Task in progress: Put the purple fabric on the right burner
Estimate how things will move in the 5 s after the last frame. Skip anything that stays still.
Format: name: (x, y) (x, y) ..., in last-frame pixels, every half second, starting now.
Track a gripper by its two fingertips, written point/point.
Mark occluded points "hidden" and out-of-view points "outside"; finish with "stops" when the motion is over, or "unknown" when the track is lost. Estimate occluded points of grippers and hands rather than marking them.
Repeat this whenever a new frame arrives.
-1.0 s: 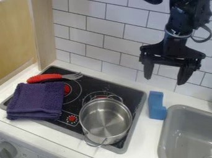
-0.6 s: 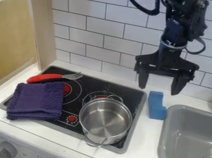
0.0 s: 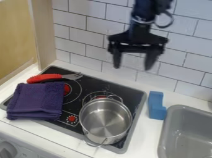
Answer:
purple cloth: (37, 101) (37, 101) (37, 101) (37, 101) (38, 100) (39, 99) (40, 98) (53, 97) (67, 96) (89, 92) (108, 89)
steel pot: (105, 121) (105, 121) (105, 121) (105, 121) (105, 121) (105, 121) (105, 121) (106, 122) (108, 123) (111, 124) (112, 124)
red-handled fork: (54, 78) (54, 78) (54, 78) (54, 78) (54, 78) (54, 78) (54, 78) (57, 77) (59, 76) stops
black robot gripper: (117, 68)/(147, 70) (82, 66)/(110, 64) (54, 74)/(82, 70) (38, 85)/(67, 78) (31, 89)/(59, 80) (33, 98)/(59, 88) (35, 106)/(59, 96) (50, 106)/(74, 96) (66, 105)/(90, 97) (84, 100)/(108, 93) (102, 97)/(126, 91)

